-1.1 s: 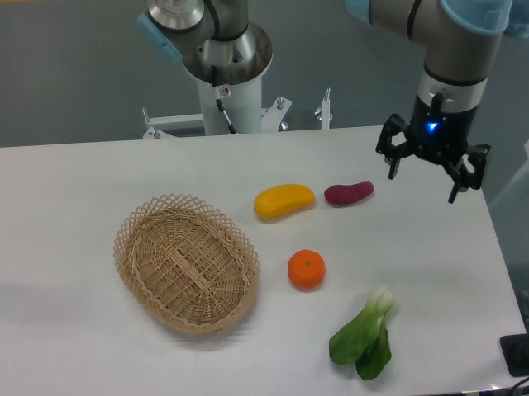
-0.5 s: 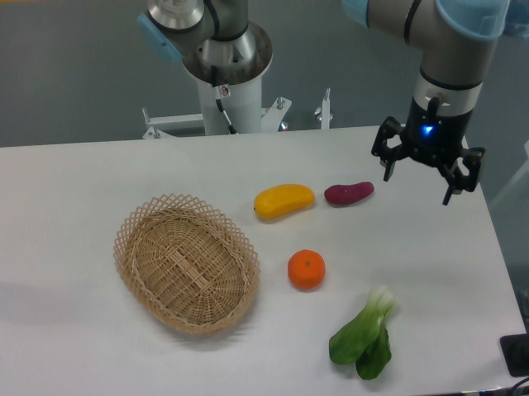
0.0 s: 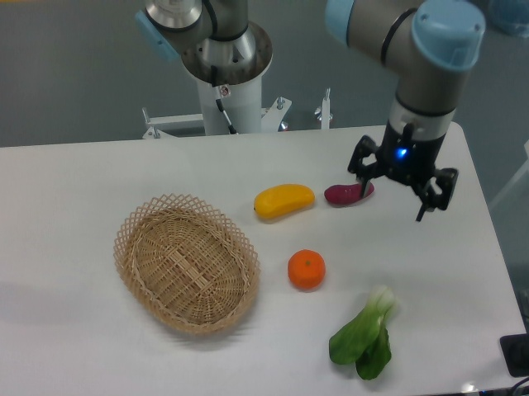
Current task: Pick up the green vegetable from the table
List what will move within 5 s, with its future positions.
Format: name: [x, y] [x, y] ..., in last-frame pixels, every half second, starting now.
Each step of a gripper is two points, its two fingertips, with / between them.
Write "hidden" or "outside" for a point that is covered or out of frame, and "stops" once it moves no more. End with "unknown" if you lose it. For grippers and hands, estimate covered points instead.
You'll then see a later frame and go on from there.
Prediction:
green bok choy: [364, 334] [364, 334] [364, 334] [364, 334] [364, 334] [364, 335] [366, 337] [371, 333] [381, 319] [377, 278] [373, 230]
gripper: [416, 217]/[364, 195] [388, 252]/[341, 230] [394, 300]/[347, 282] [401, 330]/[354, 311] [403, 340]/[357, 321] [396, 348]/[351, 329] [389, 347]/[356, 333] [378, 340]/[362, 332] [389, 328]/[372, 321] [383, 284]/[365, 277] [378, 236]/[359, 227]

